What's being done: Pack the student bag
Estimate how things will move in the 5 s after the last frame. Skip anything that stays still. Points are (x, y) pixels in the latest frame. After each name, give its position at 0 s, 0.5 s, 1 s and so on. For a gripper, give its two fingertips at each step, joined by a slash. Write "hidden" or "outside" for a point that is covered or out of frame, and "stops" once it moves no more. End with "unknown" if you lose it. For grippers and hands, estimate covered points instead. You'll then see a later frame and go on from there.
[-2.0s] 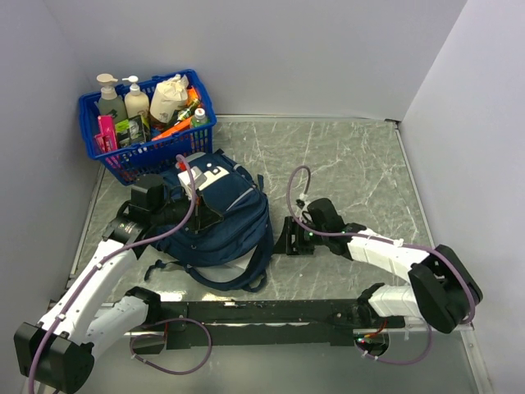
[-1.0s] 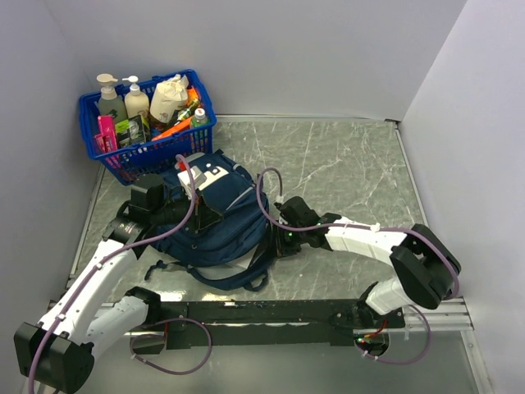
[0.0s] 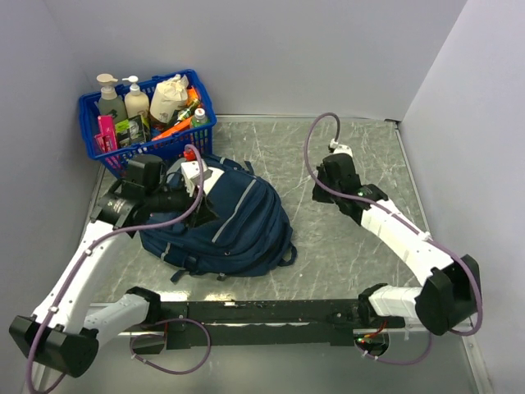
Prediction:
navy blue backpack: (220, 218) (220, 218) (222, 215) (229, 208) (235, 207) (239, 206) stops
robot's left gripper: (214, 206)/(219, 216) (195, 219)/(201, 245) (218, 231)/(219, 239) (248, 194)/(250, 198) (236, 184)/(245, 202) (228, 196)/(240, 219) (226, 212)/(237, 234) (231, 237)/(235, 254) (242, 245)/(245, 263) (237, 243)/(242, 263) (229, 232)/(230, 235)
robot's right gripper: (314, 191)/(314, 191) (282, 239)/(289, 236) (284, 245)/(290, 242) (290, 246)/(304, 241) (269, 260)/(280, 253) (267, 257)/(277, 252) (272, 251)/(275, 250) (278, 251)/(278, 251) (274, 263)/(294, 255) (279, 255)/(301, 249) (276, 256)/(298, 248)

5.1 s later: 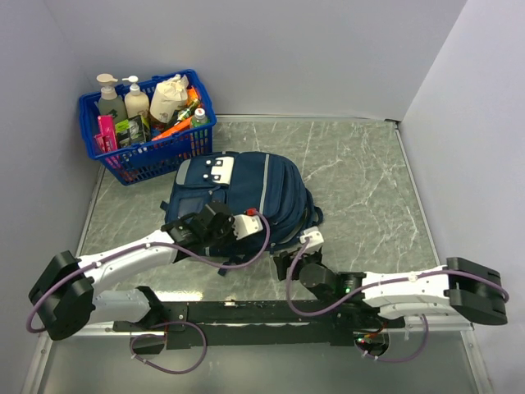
robot's left gripper: (228, 232)/(228, 232) (232, 215)/(232, 215) (232, 210)/(232, 210) (231, 210)/(231, 210) (232, 211)/(232, 211) (233, 211)/(233, 211) (233, 211)/(233, 211) (233, 211)/(233, 211) (232, 211)/(232, 211) (233, 212)/(233, 212) (233, 198)/(238, 210)
robot's right gripper: (275, 257)/(297, 248) (259, 256)/(282, 244) (263, 240)/(276, 234) (266, 238)/(272, 235) (275, 239)/(275, 239) (281, 239)/(281, 239) (287, 238)/(297, 236) (280, 239)/(294, 234) (282, 235)/(284, 235) (290, 240)/(290, 240) (293, 242)/(293, 242)

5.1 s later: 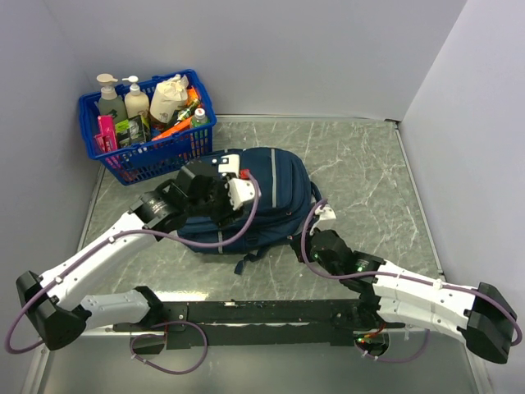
robot's left gripper: (238, 198)/(243, 215) (272, 238)/(272, 256) (276, 234)/(279, 252) (280, 238)/(280, 238) (261, 248)/(261, 248) (262, 244)/(262, 244) (277, 229)/(277, 229) stops
robot's right gripper: (293, 242)/(293, 242) (295, 244)/(295, 244) (292, 246)/(292, 246) (296, 245)/(296, 245) (308, 235)/(308, 235) (291, 240)/(296, 238) (287, 242)/(299, 236) (288, 237)/(295, 234) (294, 232)/(294, 232) (290, 242)/(299, 238) (286, 239)/(294, 234)

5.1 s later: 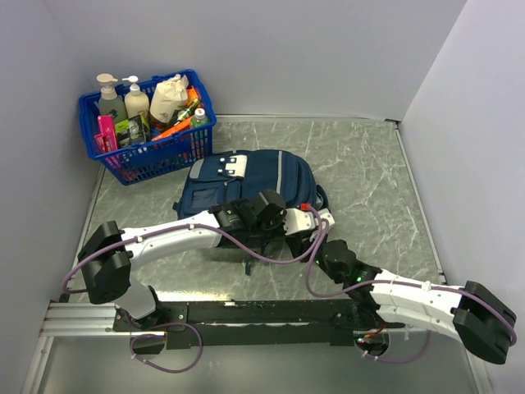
navy blue backpack: (247, 197) (247, 197) (247, 197) (247, 197) (247, 197) (247, 197) (247, 197) (247, 198) (246, 201) (243, 205) (240, 209)
robot's left gripper: (279, 229)/(279, 229) (280, 228)/(280, 228) (281, 228)/(281, 228) (279, 228)/(279, 228) (279, 228)/(279, 228) (279, 227)/(279, 227) (279, 227)/(279, 227) (280, 227)/(280, 227) (281, 231)/(281, 231) (259, 246)/(259, 246) (222, 256)/(223, 268)
robot's right gripper: (286, 238)/(295, 234) (292, 234)/(292, 234) (295, 234)/(295, 234) (288, 230)/(296, 227) (294, 227)/(297, 226) (301, 231)/(301, 231) (287, 232)/(296, 229) (293, 230)/(294, 230) (296, 235)/(296, 235) (304, 241)/(304, 241) (300, 250)/(300, 250)

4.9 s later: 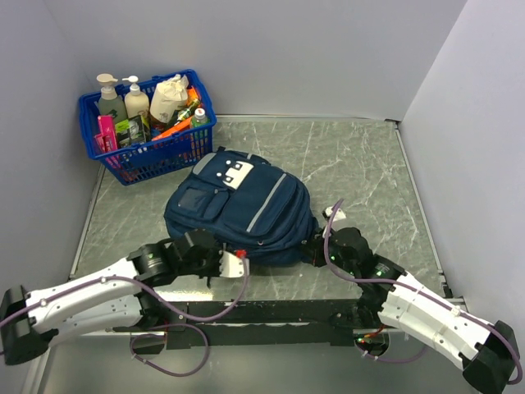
robot's left gripper: (227, 258)/(227, 261) (263, 228)/(267, 248) (285, 238)/(287, 260) (287, 246)/(287, 255) (284, 256)/(284, 256) (272, 262)/(272, 262) (249, 265)/(249, 265) (224, 253)/(224, 271) (258, 237)/(259, 251) (283, 224)/(285, 241) (286, 232)/(286, 232)
robot's right gripper: (300, 248)/(301, 248) (294, 258)/(294, 258) (292, 263)/(292, 263) (292, 265)/(292, 265) (293, 266)/(293, 266) (298, 259)/(298, 259) (307, 244)/(308, 244) (295, 248)/(295, 248) stops

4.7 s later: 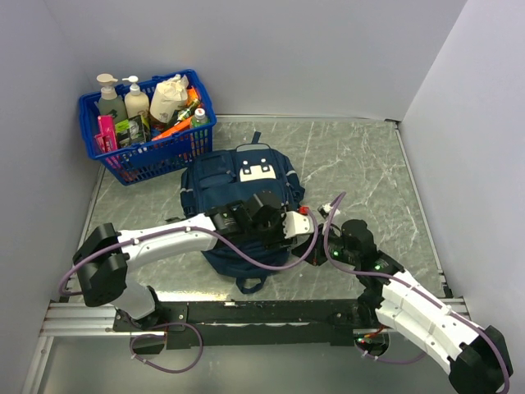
robot's left gripper: (284, 225)/(286, 241) (286, 233)/(286, 233) (279, 245)/(279, 245) (270, 262)/(270, 262) (271, 239)/(273, 268) (280, 241)/(282, 254) (289, 218)/(292, 233) (277, 210)/(281, 227) (280, 231)/(280, 231) (275, 228)/(276, 246) (273, 134)/(289, 162)
robot's right gripper: (293, 251)/(293, 251) (294, 250)/(294, 249) (303, 241)/(303, 241) (304, 231)/(304, 231) (300, 224)/(301, 224) (300, 224)/(300, 224) (300, 225)/(300, 225) (299, 226)/(299, 226) (297, 226)/(297, 226) (302, 220)/(302, 220) (315, 191)/(333, 198)

